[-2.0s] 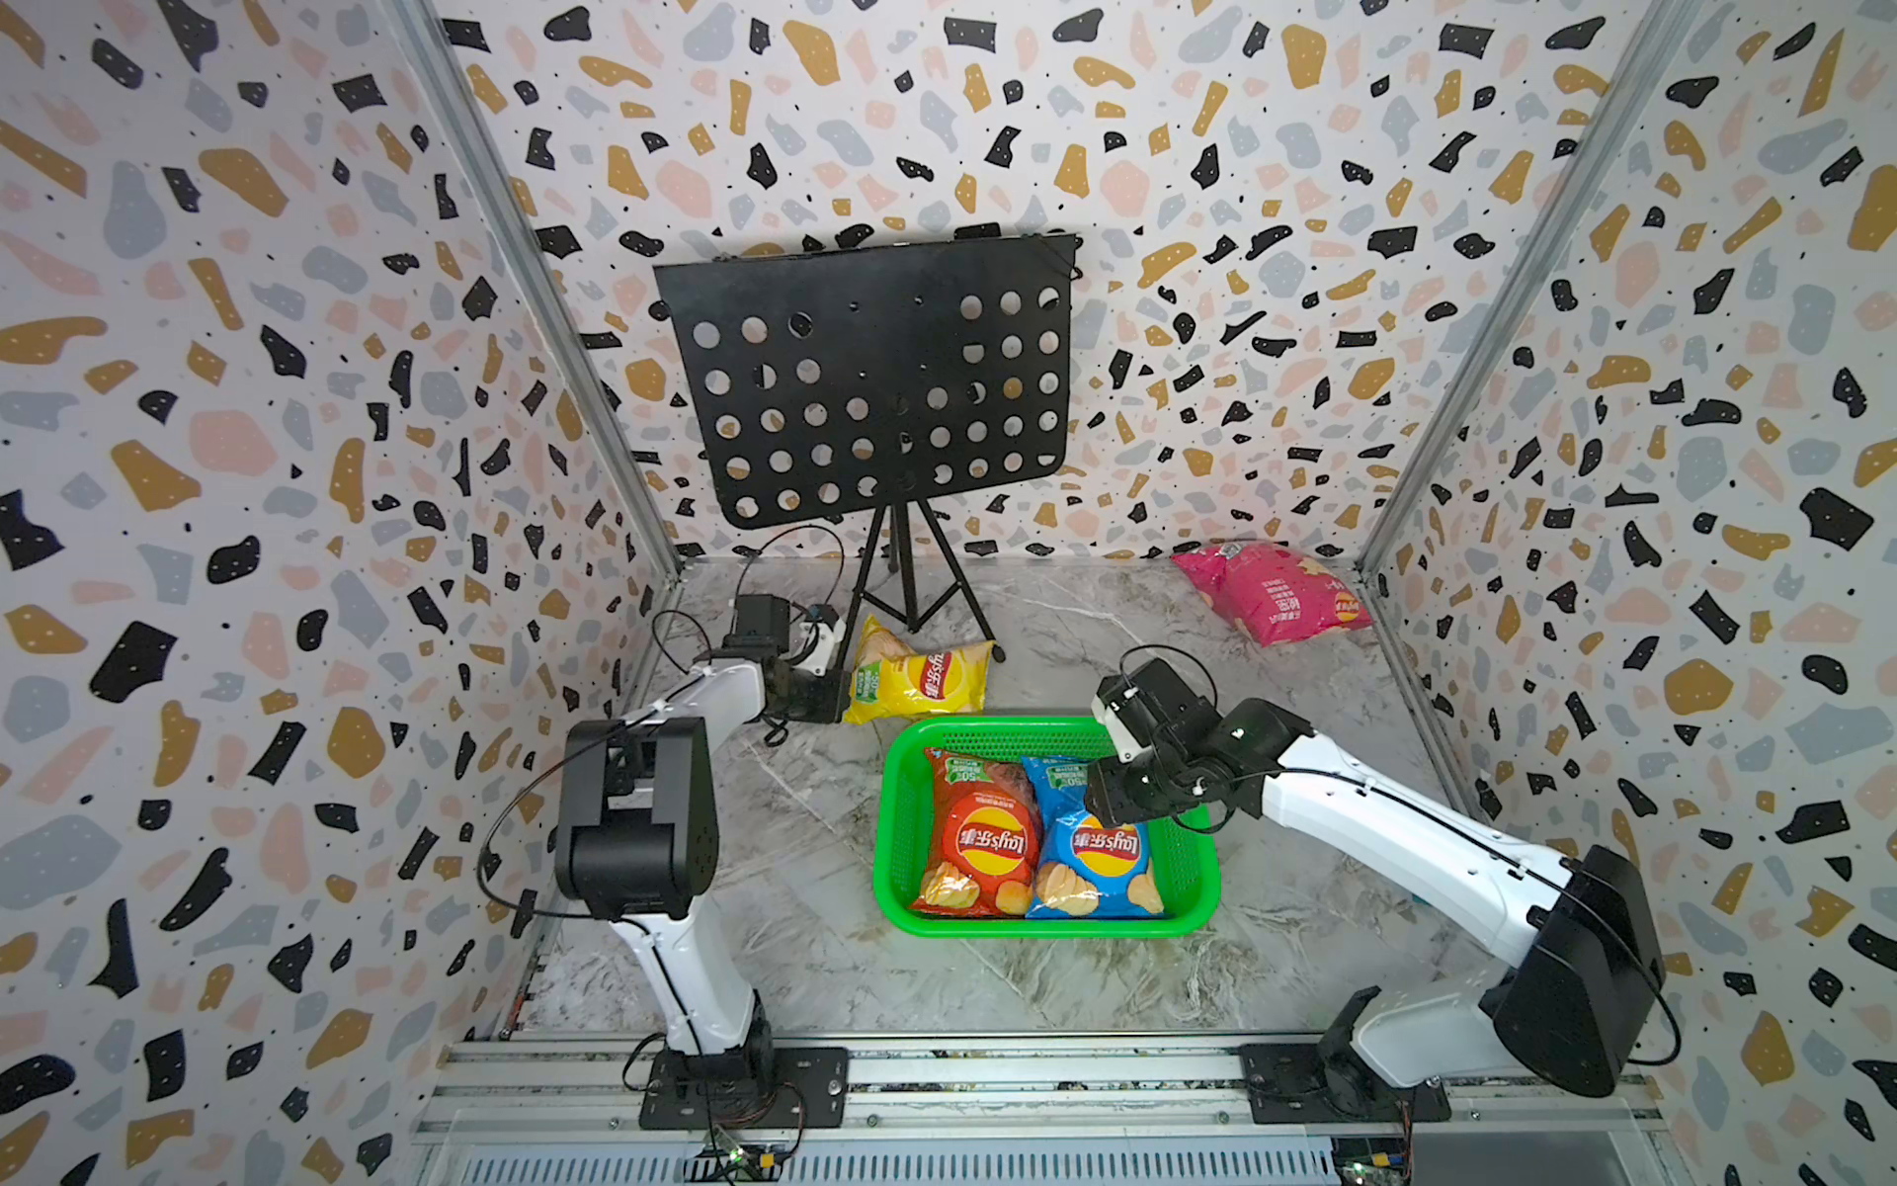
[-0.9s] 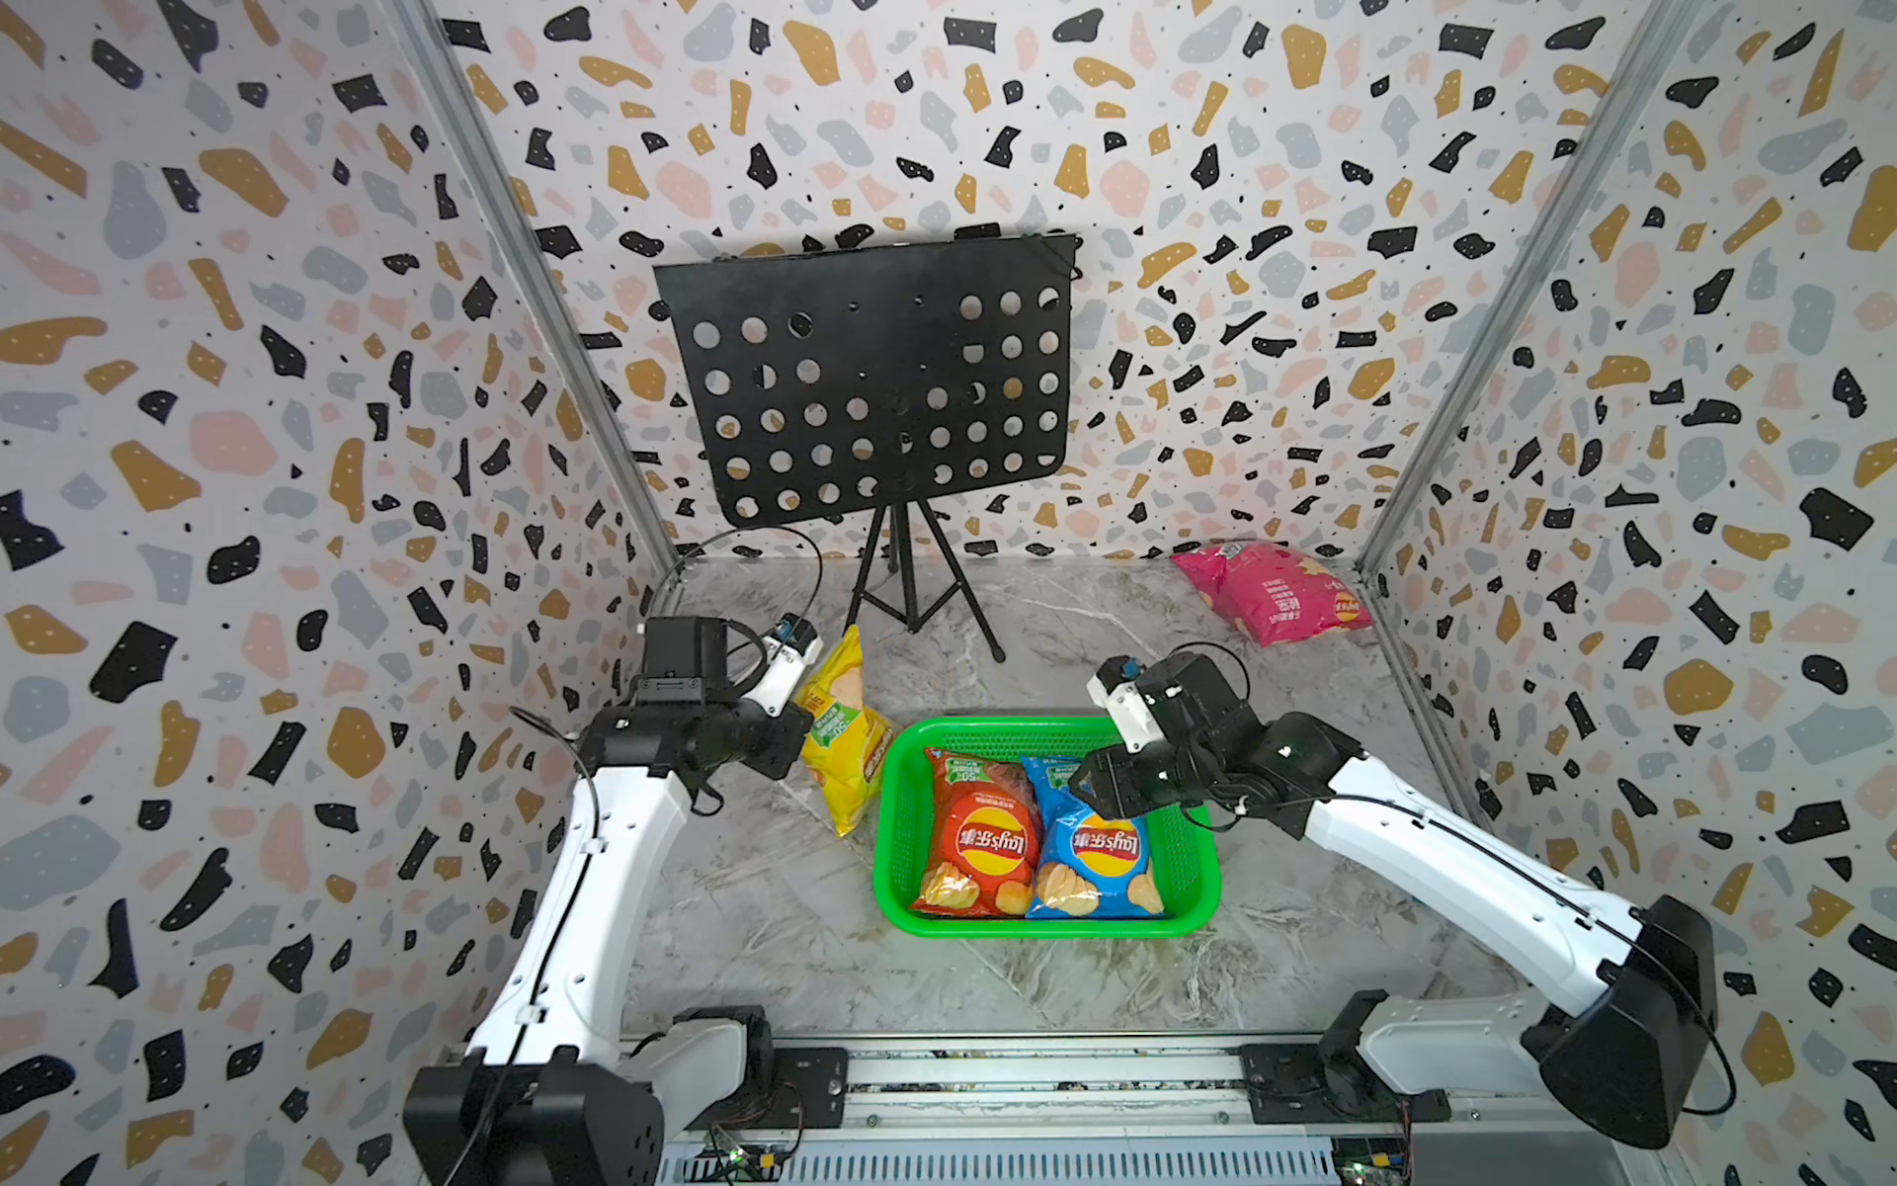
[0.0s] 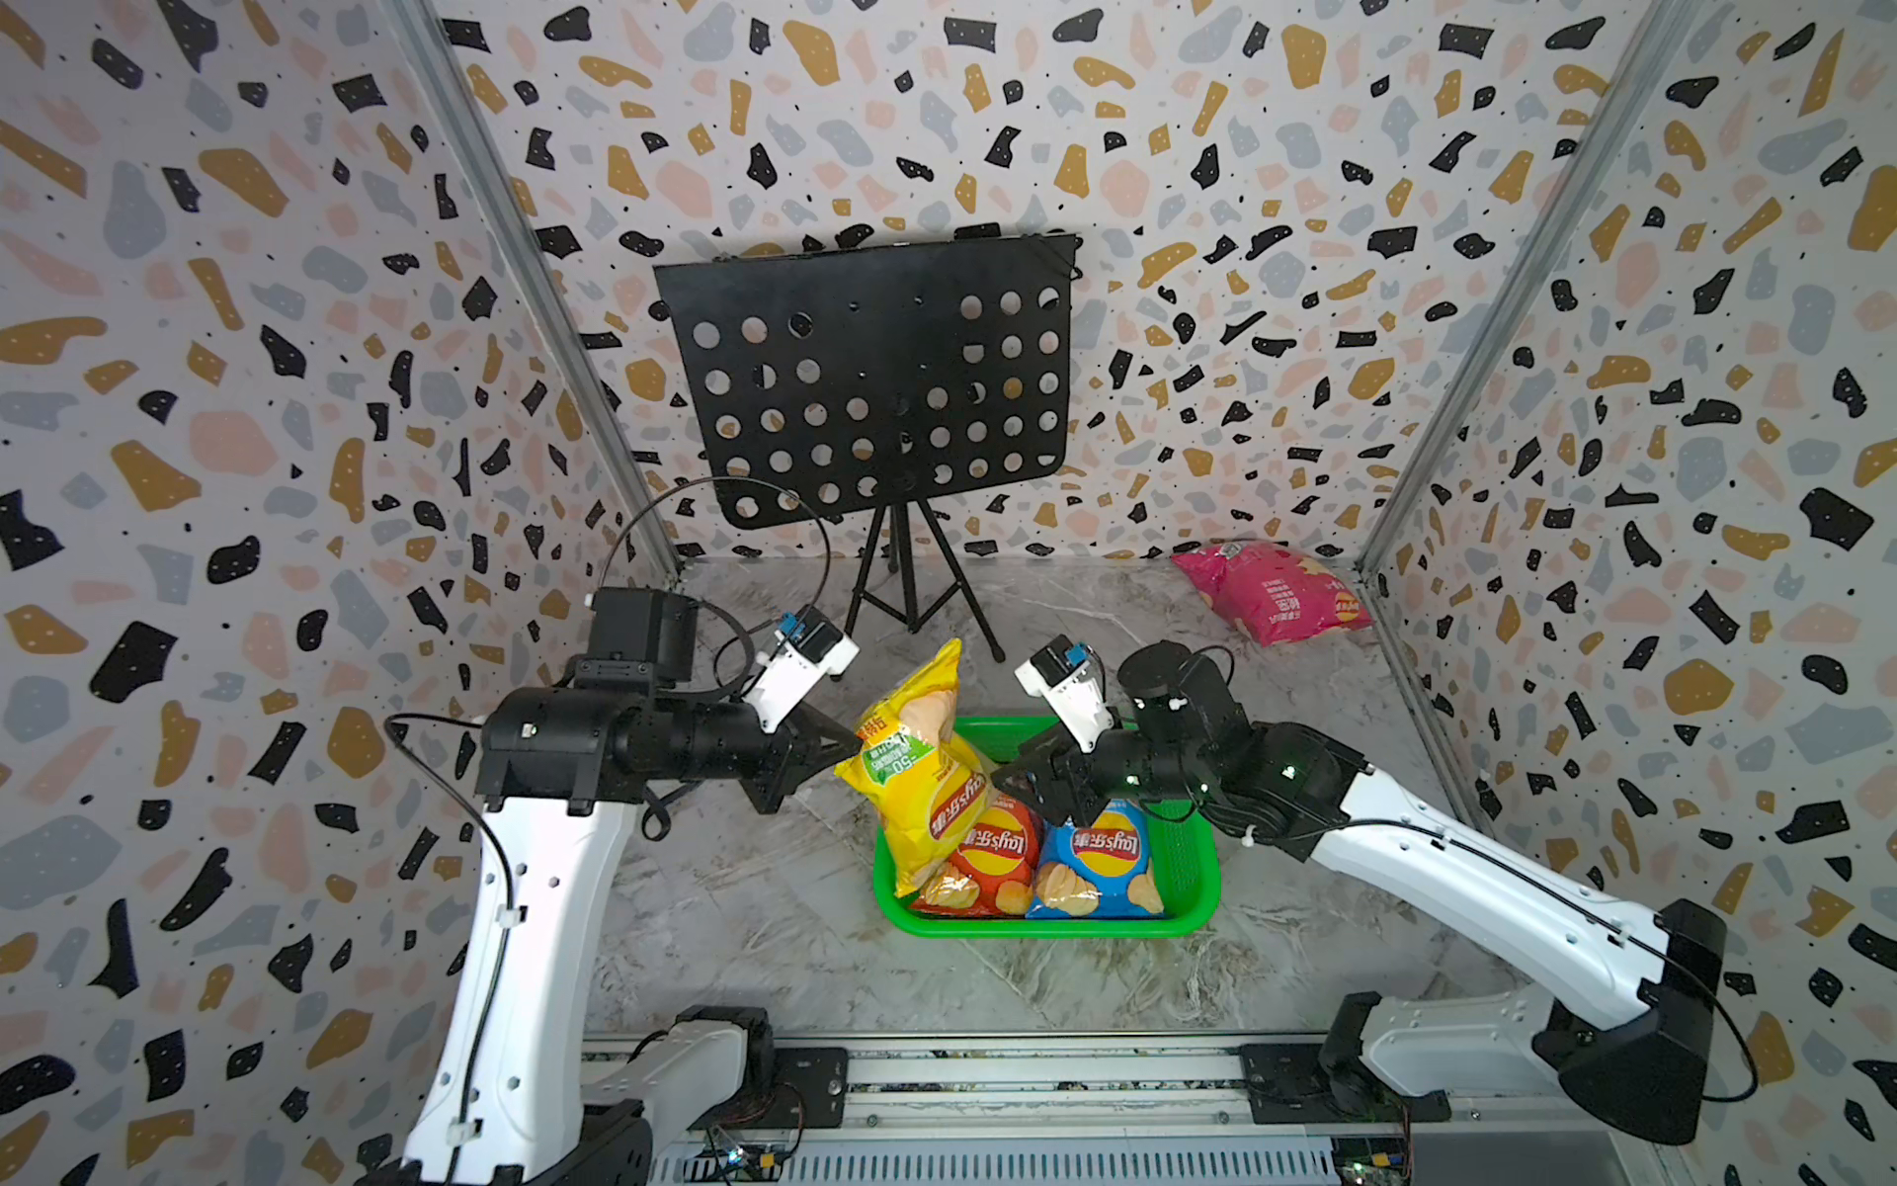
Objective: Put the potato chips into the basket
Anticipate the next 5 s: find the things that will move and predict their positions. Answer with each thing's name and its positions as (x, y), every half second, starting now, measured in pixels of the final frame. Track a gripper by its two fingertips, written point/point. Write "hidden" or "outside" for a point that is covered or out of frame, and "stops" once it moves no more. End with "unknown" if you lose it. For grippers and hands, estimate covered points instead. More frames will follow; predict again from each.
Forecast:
yellow potato chip bag: (922, 771) (937, 798) (939, 791) (937, 789) (934, 795) (968, 791) (983, 795) (976, 813) stops
robot's left gripper: (858, 743)/(859, 744) (883, 762)/(883, 763) (885, 760)/(886, 762) (889, 762)/(889, 763) (888, 761)/(889, 762) (831, 692)/(893, 751) (749, 743)/(827, 772) (724, 779)/(806, 798) stops
robot's right gripper: (991, 782)/(1017, 756) (959, 800)/(986, 764) (952, 812)/(979, 773) (942, 806)/(963, 775) (950, 792)/(951, 791) (991, 778)/(991, 778) (997, 754)/(998, 754) (976, 778)/(976, 778) (954, 801)/(955, 802) (947, 802)/(963, 807) (944, 787)/(978, 779)

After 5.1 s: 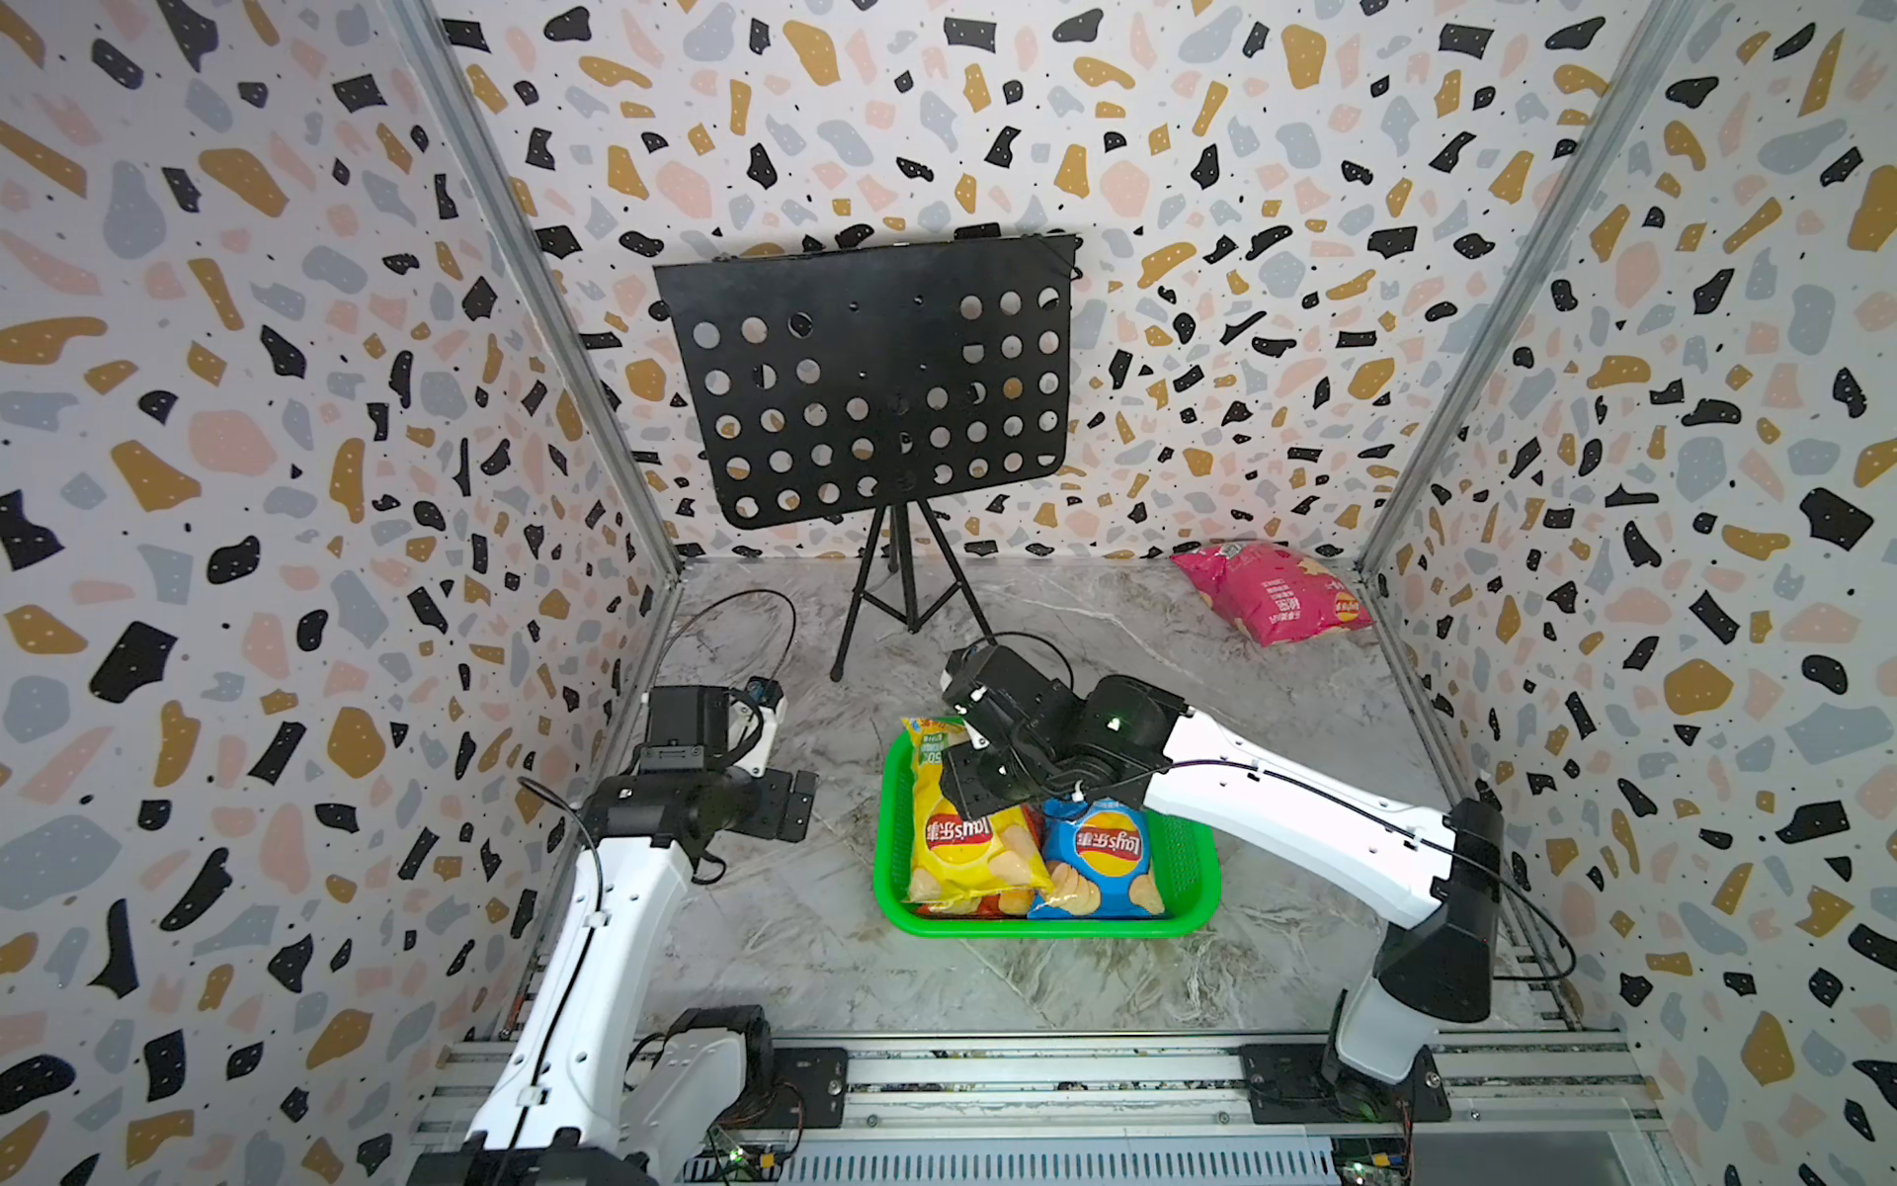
robot's right gripper: (942, 788)/(974, 777) (923, 810)/(955, 785) (924, 828)/(961, 796) (966, 758)/(1002, 732) (962, 790)/(996, 763) (971, 765)/(1014, 734) (1190, 647)/(1234, 664) (1291, 631)/(1310, 669) (1309, 595)/(1324, 633) (1301, 592)/(1315, 633) (1291, 597)/(1295, 607)

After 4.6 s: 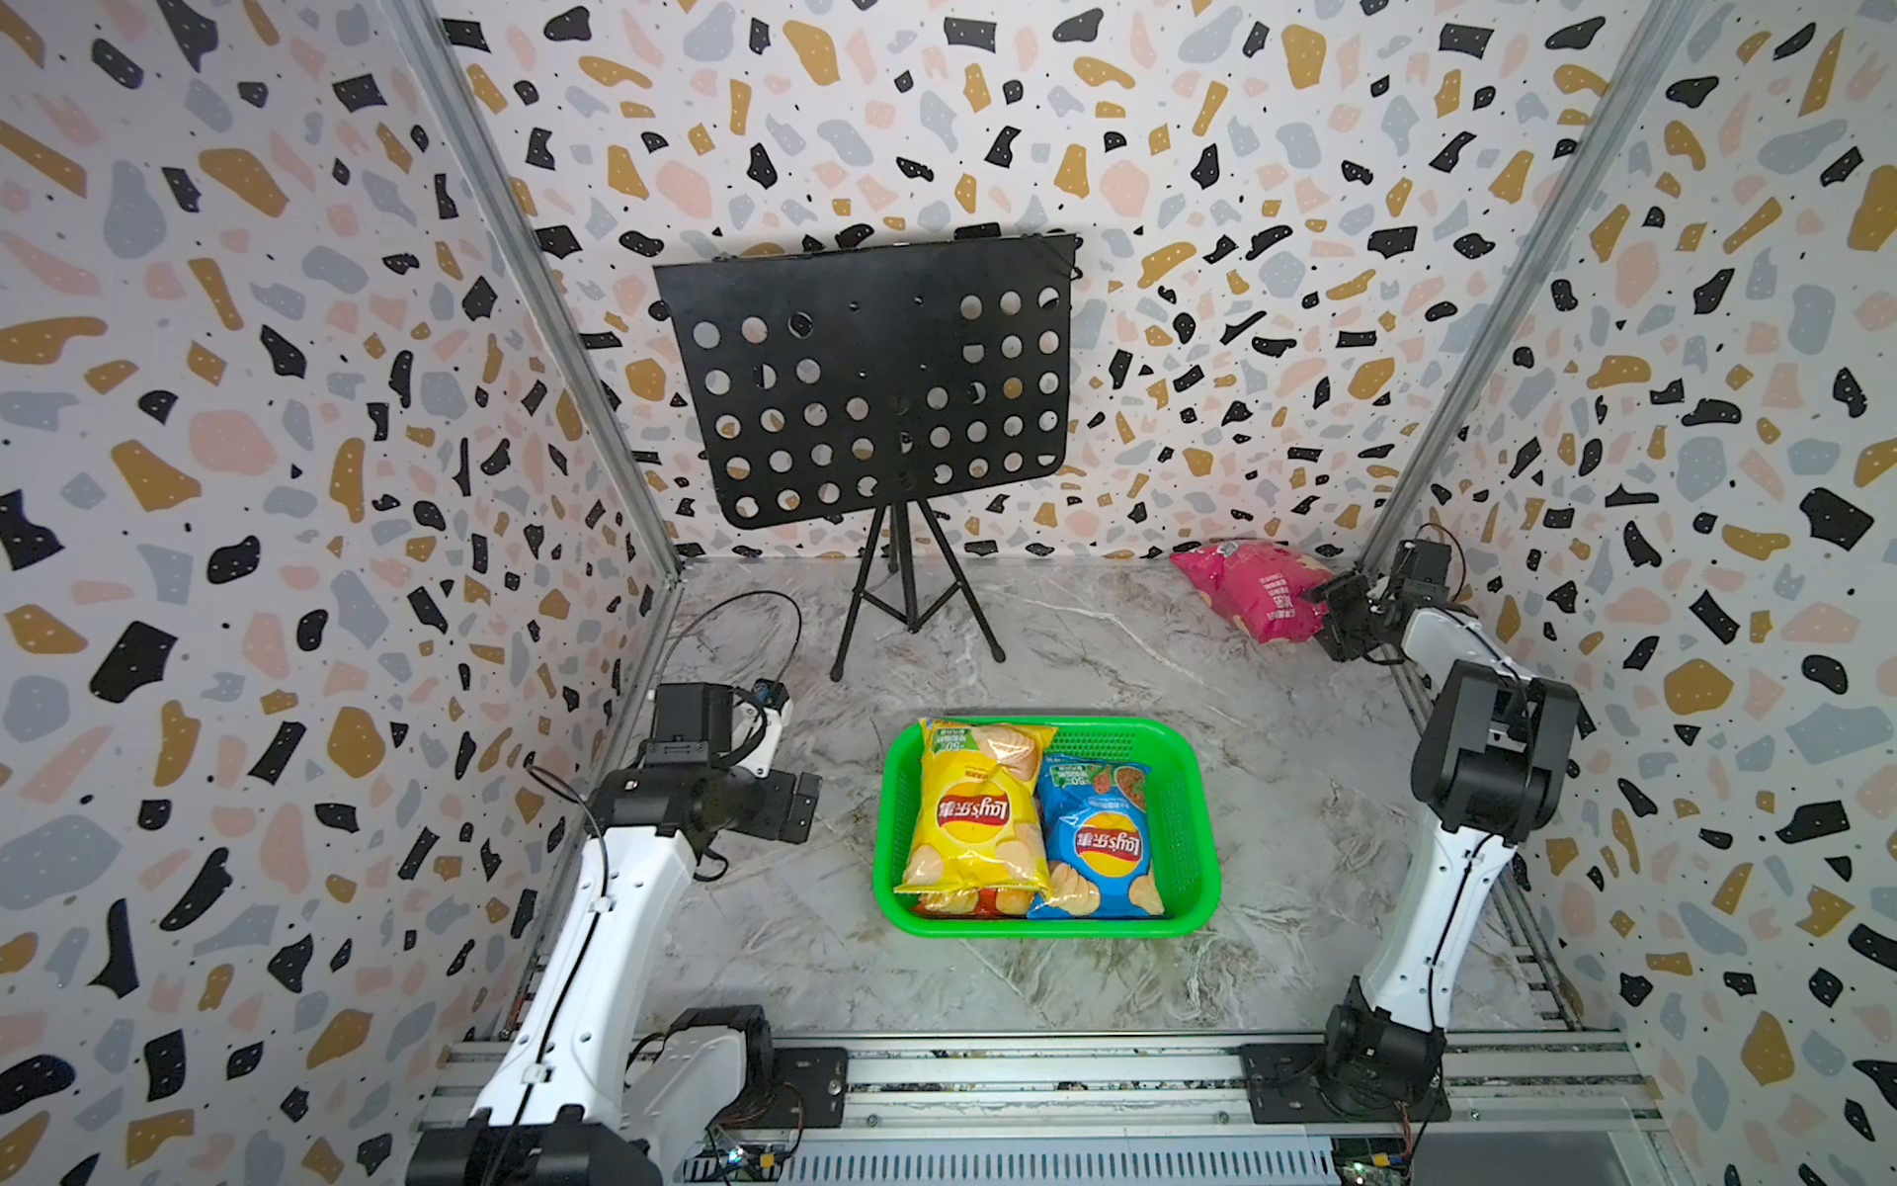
pink potato chip bag: (1263, 587) (1252, 581) (1262, 560) (1241, 582) (1205, 643) (1187, 700) (1181, 726) (1156, 749) (1125, 786) (1129, 787) (1130, 812)
robot's right gripper: (1299, 592)/(1313, 630) (1290, 600)/(1291, 600) (1302, 558)/(1302, 559) (1296, 541)/(1297, 541) (1215, 640)/(1216, 640) (1219, 672)/(1221, 671) (1167, 731)/(1167, 730) (1148, 731)/(1149, 730) (1100, 842)/(1125, 791) (1119, 771)/(1163, 739) (1103, 758)/(1145, 748)

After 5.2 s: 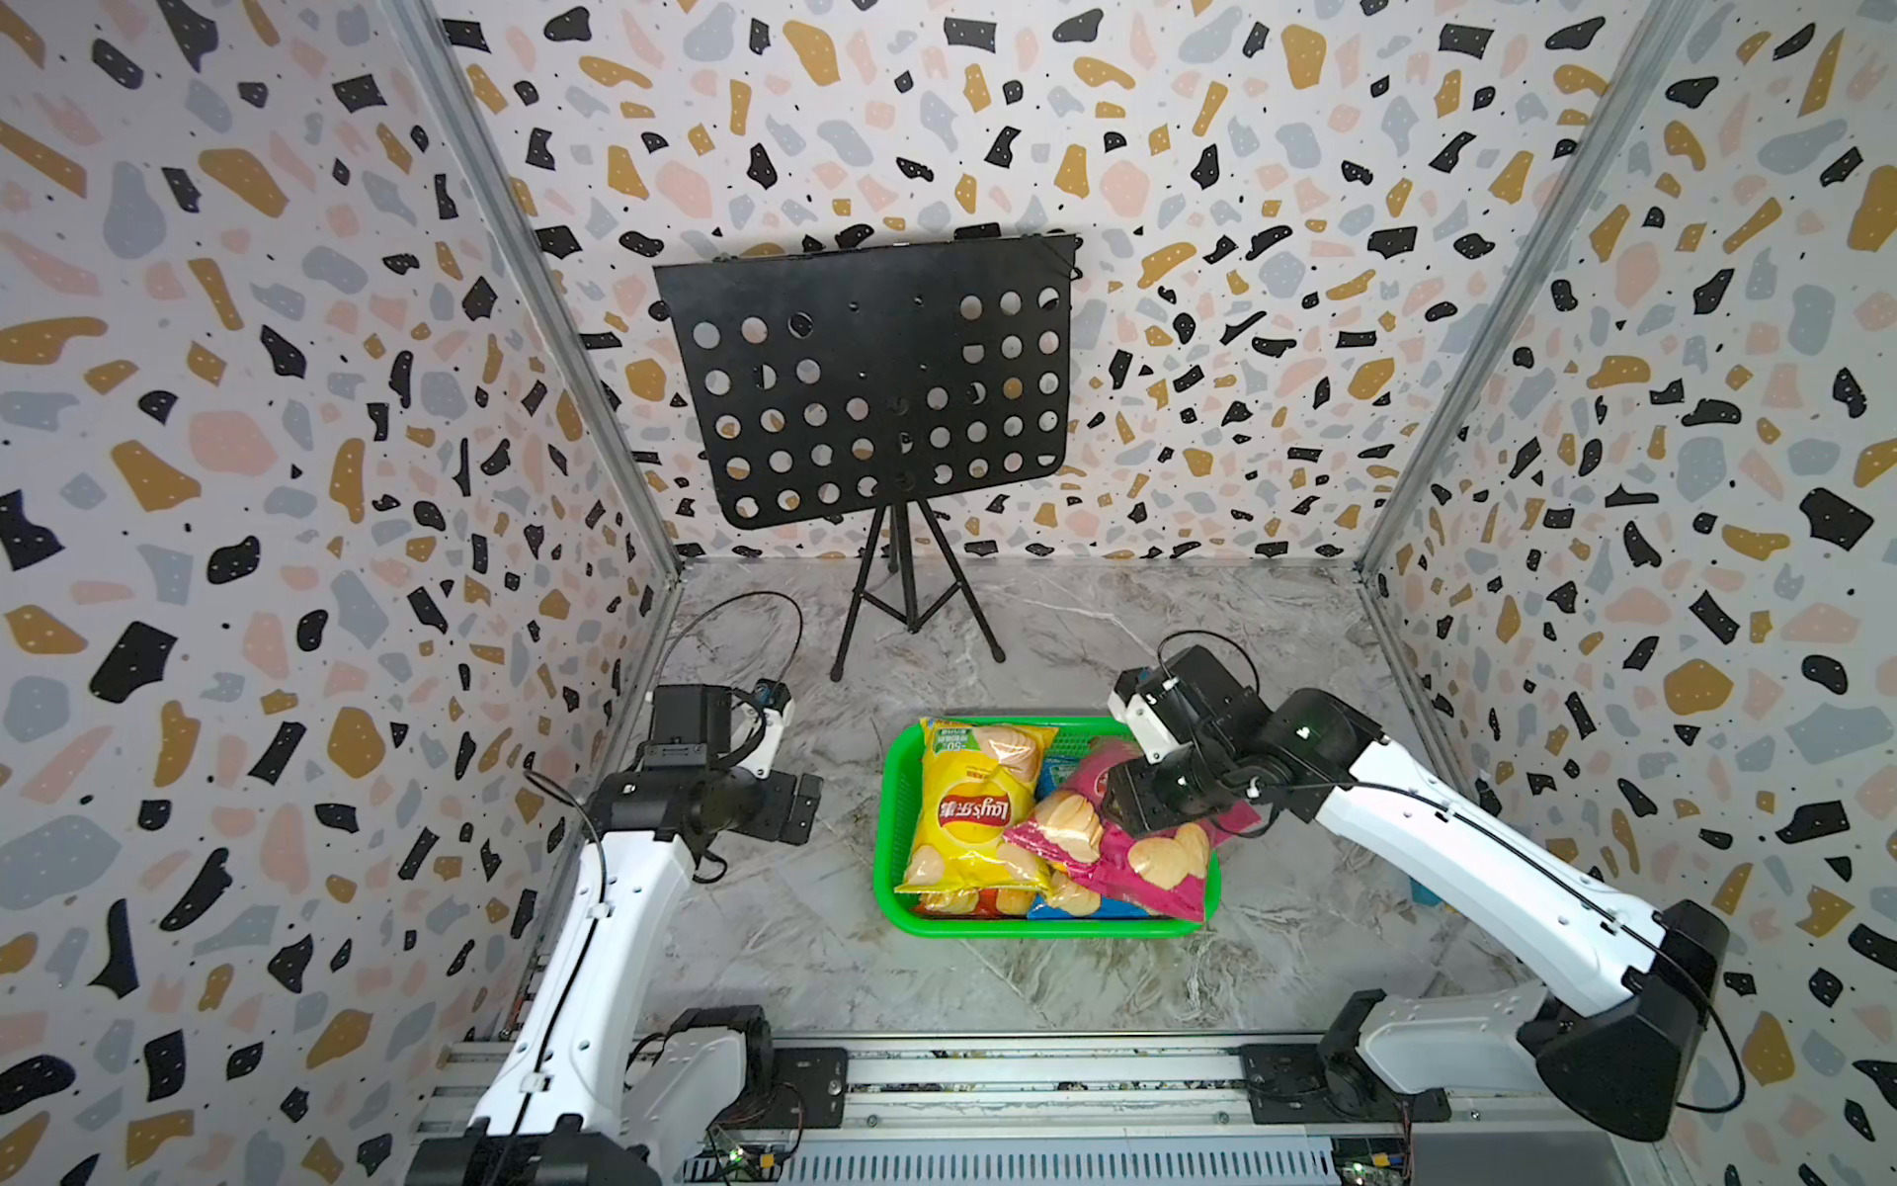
robot's right gripper: (1104, 811)/(1142, 800) (1134, 818)/(1184, 801) (1168, 800)/(1214, 792) (1169, 809)/(1220, 804) (1174, 814)/(1218, 811) (1191, 803)/(1192, 802) (1166, 776)/(1166, 776) (1128, 761)/(1130, 759) (1120, 746)/(1155, 728) (1112, 825)/(1147, 812) (1122, 802)/(1169, 780)

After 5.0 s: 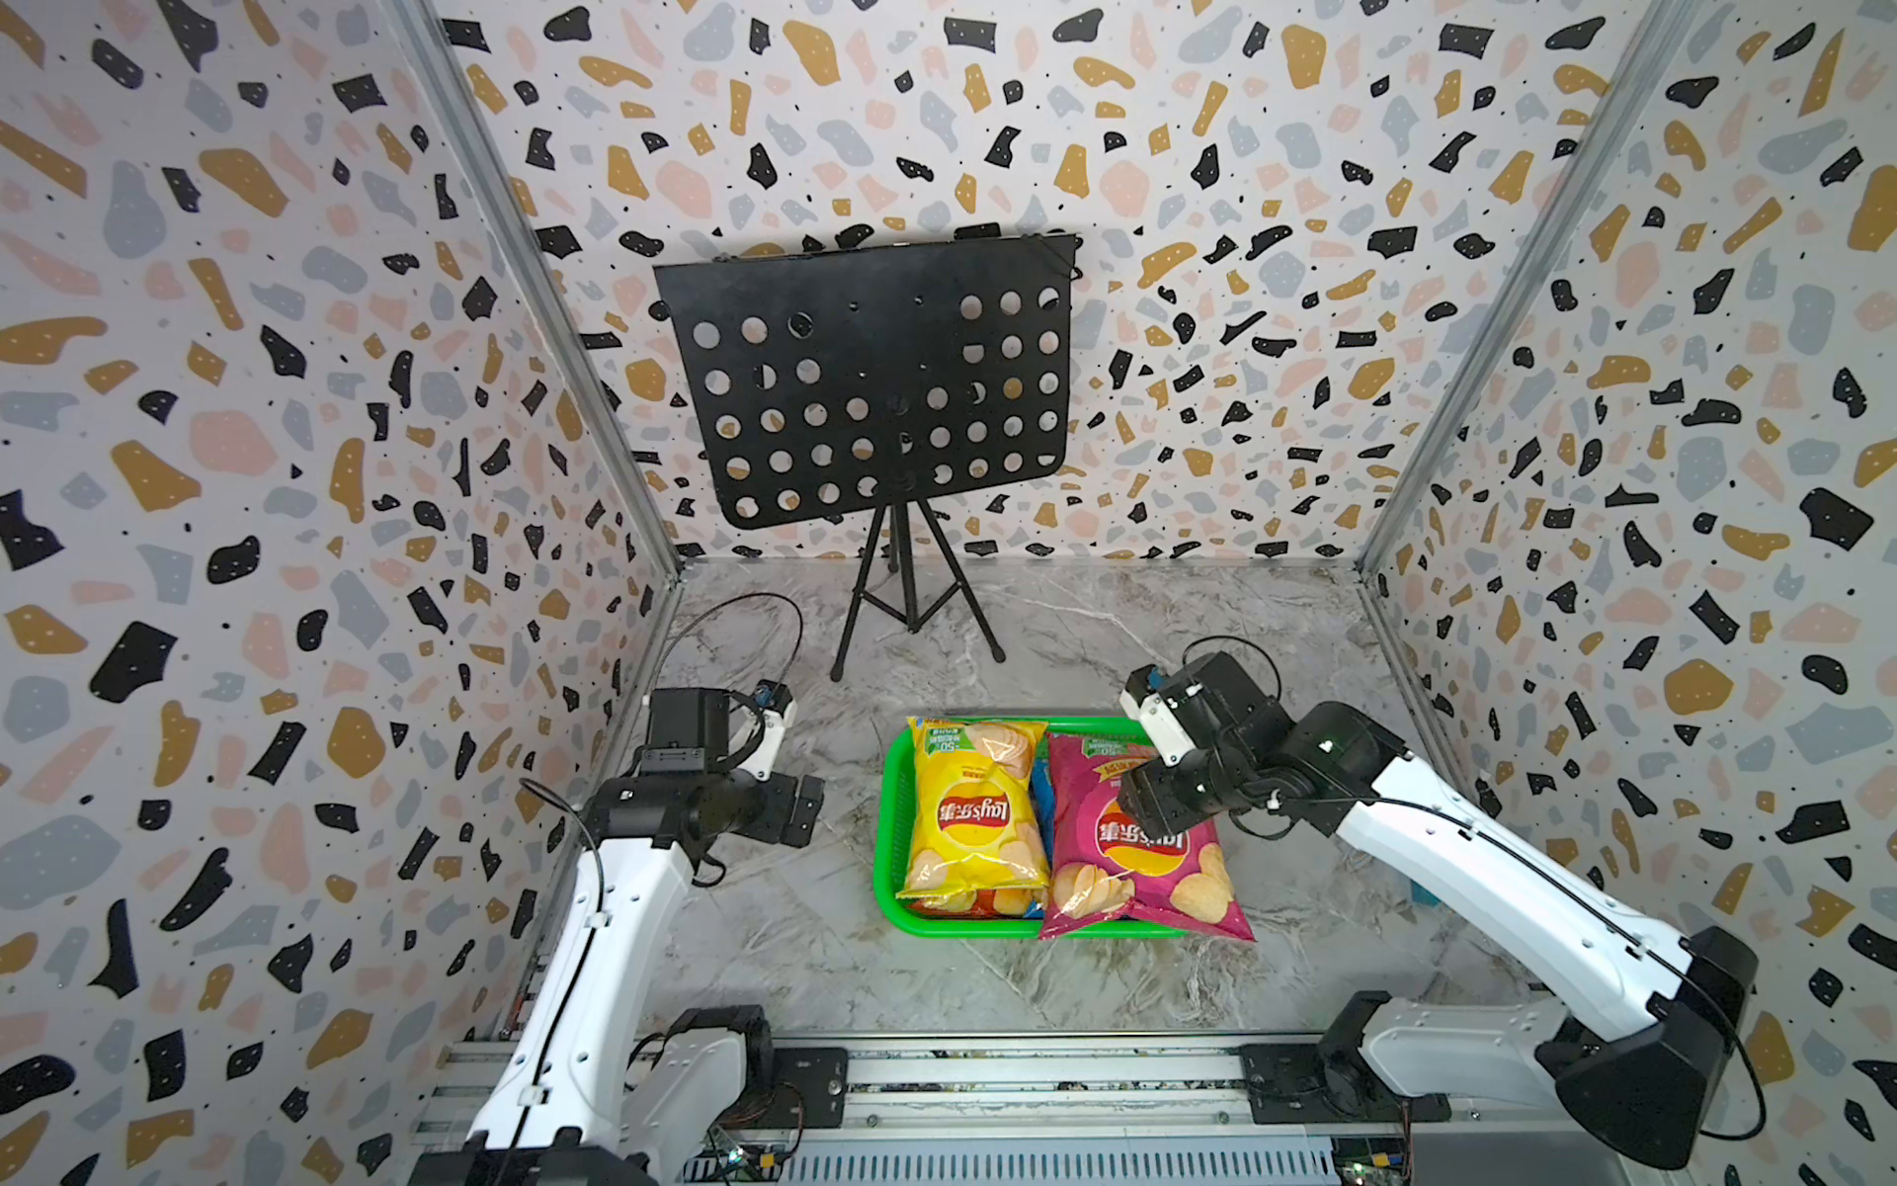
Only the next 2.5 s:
robot's left gripper: (742, 780)/(820, 801) (762, 753)/(835, 776) (763, 726)/(836, 735) (757, 709)/(832, 714) (770, 750)/(841, 755) (770, 744)/(842, 749)
robot's right gripper: (1122, 803)/(1169, 780) (1218, 702)/(1292, 704) (1231, 722)/(1314, 727) (1236, 714)/(1320, 710) (1232, 723)/(1311, 713) (1258, 724)/(1334, 721)

